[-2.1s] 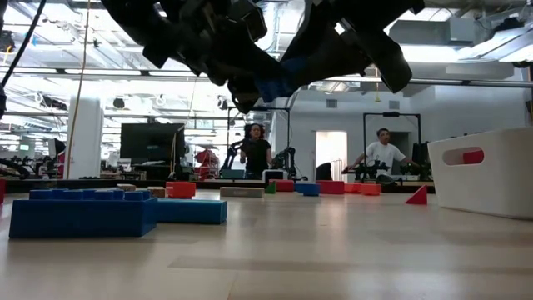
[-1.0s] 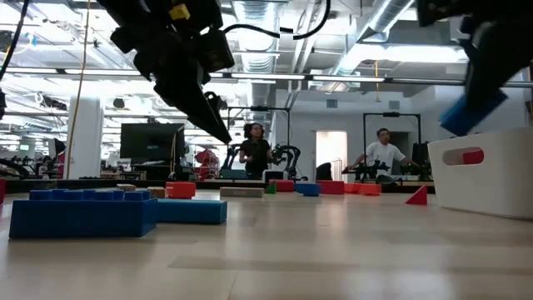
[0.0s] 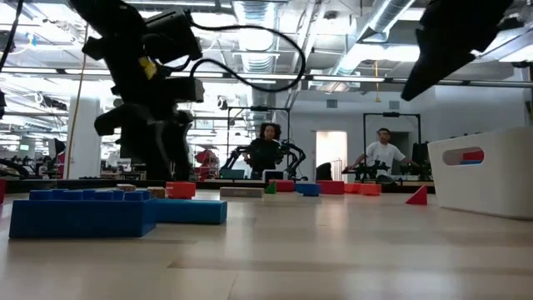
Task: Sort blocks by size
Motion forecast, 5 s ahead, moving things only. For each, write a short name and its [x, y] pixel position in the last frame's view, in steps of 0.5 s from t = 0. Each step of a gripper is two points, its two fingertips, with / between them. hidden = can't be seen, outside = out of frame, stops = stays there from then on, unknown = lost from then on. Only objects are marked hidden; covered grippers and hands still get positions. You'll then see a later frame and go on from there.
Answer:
red-orange toy brick: [181, 190] [181, 190] [178, 190] [194, 180] [293, 129] [384, 95] [456, 103] [463, 156] stops
robot's left gripper: [186, 171]/[168, 179] [191, 169]/[166, 178] [191, 190]/[162, 199] [193, 187]/[181, 192] [312, 129]/[309, 130] [403, 86]/[407, 80] [463, 96]/[474, 87] [442, 82]/[452, 65] [298, 109]/[292, 102] [158, 129]/[123, 119] [121, 194]/[76, 197]
robot's right gripper: [406, 99]/[411, 91] [365, 112]/[371, 102] [362, 111]/[366, 101] [383, 105]/[385, 95] [402, 60]/[408, 57] [413, 18]/[420, 30] [423, 22]/[428, 29] [430, 16]/[433, 24] [450, 6]/[450, 17] [419, 29]/[423, 34] [402, 39]/[408, 40]

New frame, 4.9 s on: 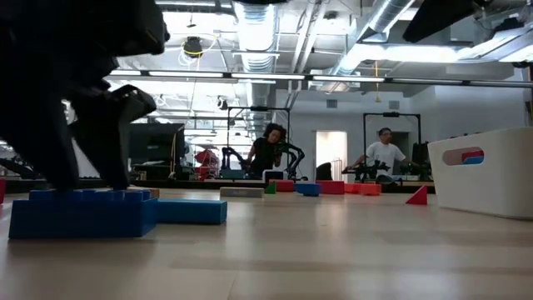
blue toy brick: [83, 214] [72, 217] [72, 217] [132, 208] [163, 204] [184, 184] [297, 130] [399, 112] [459, 99] [470, 145] [471, 157]
long teal block: [182, 211] [182, 211] [182, 211] [205, 208] [217, 207] [233, 205] [241, 204] stops
robot's left gripper: [123, 189]/[79, 192] [110, 186]/[59, 184] [108, 174]/[51, 158] [141, 207]/[110, 219] [172, 201]/[143, 212] [174, 200]/[157, 205] [300, 136]/[299, 130] [395, 123]/[401, 118] [455, 100]/[466, 93] [458, 116]/[476, 105] [373, 86]/[380, 79]
robot's right gripper: [404, 38]/[409, 40] [400, 38]/[406, 38] [399, 37]/[405, 38] [399, 36]/[405, 37] [399, 35]/[405, 36] [400, 35]/[406, 36] [401, 9]/[409, 13] [409, 17]/[416, 21] [430, 26]/[434, 30] [434, 25]/[437, 28] [453, 7]/[453, 13]

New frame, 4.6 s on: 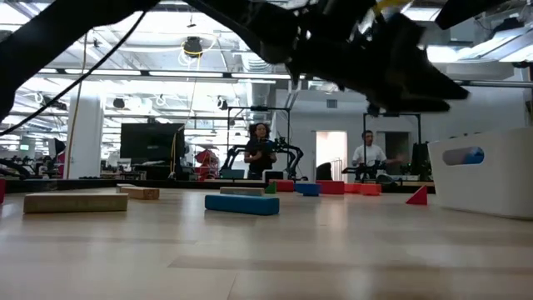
green triangular block: [271, 188] [271, 188] [271, 188] [271, 188] [271, 188] [271, 188] [271, 188] [274, 178] [317, 133] [407, 63] [459, 34]
robot's left gripper: [451, 104]/[468, 93] [344, 83]/[348, 77] [224, 119]/[222, 115] [236, 153]/[236, 155] [262, 169]/[263, 172] [273, 178]/[273, 181] [273, 187]/[273, 191] [274, 186]/[274, 187] [314, 144]/[314, 143] [414, 37]/[417, 30] [500, 17]/[511, 1]
robot's right gripper: [436, 23]/[439, 26] [440, 12]/[441, 17] [325, 75]/[331, 79] [301, 128]/[311, 132] [312, 124]/[317, 127] [323, 124]/[326, 127] [323, 122]/[326, 125] [336, 115]/[339, 120] [393, 91]/[398, 97] [462, 120]/[473, 119] [477, 117]/[486, 115]

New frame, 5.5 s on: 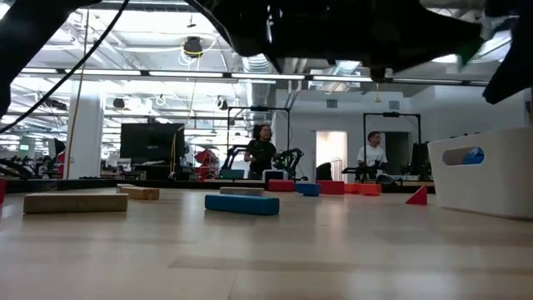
green triangular block: [469, 48] [391, 43] [348, 38] [348, 27] [351, 10] [351, 4] [351, 4] [373, 14] [451, 45] hidden hidden
robot's left gripper: [474, 39]/[483, 28] [394, 42]/[399, 34] [352, 36]/[352, 22] [353, 25]/[351, 7] [355, 2]/outside outside outside [351, 14]/outside [324, 96]/[321, 80] [255, 123]/[253, 121] [217, 140]/[201, 141]
robot's right gripper: [484, 98]/[487, 102] [468, 116]/[463, 109] [368, 35]/[362, 17] [347, 14]/outside [346, 18]/outside [326, 19]/outside [325, 17]/outside [340, 32]/[337, 13] [505, 76]/[485, 77] outside outside

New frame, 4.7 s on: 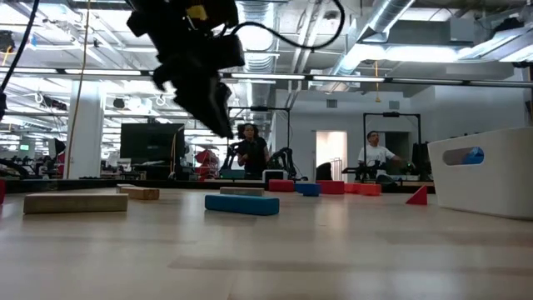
long teal block: [242, 204] [242, 204] [242, 204] [243, 203] [266, 171] [331, 35] [329, 18] [265, 32] [245, 35] [239, 36] [234, 36]
robot's left gripper: [230, 137]/[222, 137] [226, 152]/[209, 155] [242, 182]/[218, 189] [224, 207]/[205, 214] [248, 182]/[241, 185] [322, 51]/[323, 49] [324, 35]/[324, 30] [245, 57]/[242, 55] [226, 64]/[222, 62] [229, 62]/[226, 59] [229, 56]/[224, 54]
robot's right gripper: outside outside/[516, 52] [475, 66]/[463, 74] [473, 62]/[463, 71] [482, 69]/[468, 77] outside/[397, 4] [372, 23]/[389, 35] [296, 72]/[308, 74] [245, 64]/[258, 70] [229, 15]/[240, 31] [227, 14]/[234, 27]

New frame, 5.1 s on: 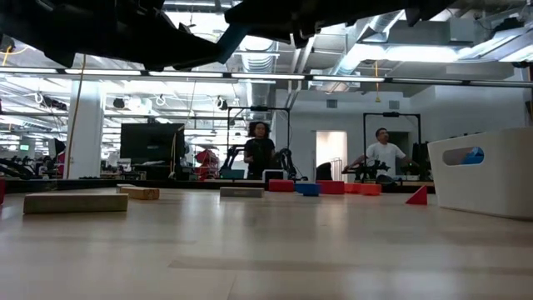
long teal block: [234, 36] [290, 92] [453, 124] [473, 122] [461, 148] hidden hidden hidden hidden hidden hidden
red triangular block: [418, 197] [418, 197] [418, 197] [418, 197] [418, 197] [418, 197] [418, 197] [418, 197] [418, 197] [417, 176] [482, 100]
robot's left gripper: [228, 56]/[223, 54] [224, 92]/[217, 93] [215, 116]/[206, 117] [204, 131]/[194, 132] [200, 136]/[190, 137] [195, 144]/[185, 148] [173, 162]/[159, 169] [151, 136]/[140, 139] [144, 126]/[131, 127] stops
robot's right gripper: [228, 17]/[233, 26] [279, 74]/[280, 81] [436, 110]/[436, 113] [457, 115]/[457, 117] [415, 97]/[420, 104] [395, 153]/[396, 153] [421, 187]/[419, 183] [421, 191]/[418, 187] [429, 204]/[424, 198] [421, 184]/[418, 182] [488, 102]/[485, 110]

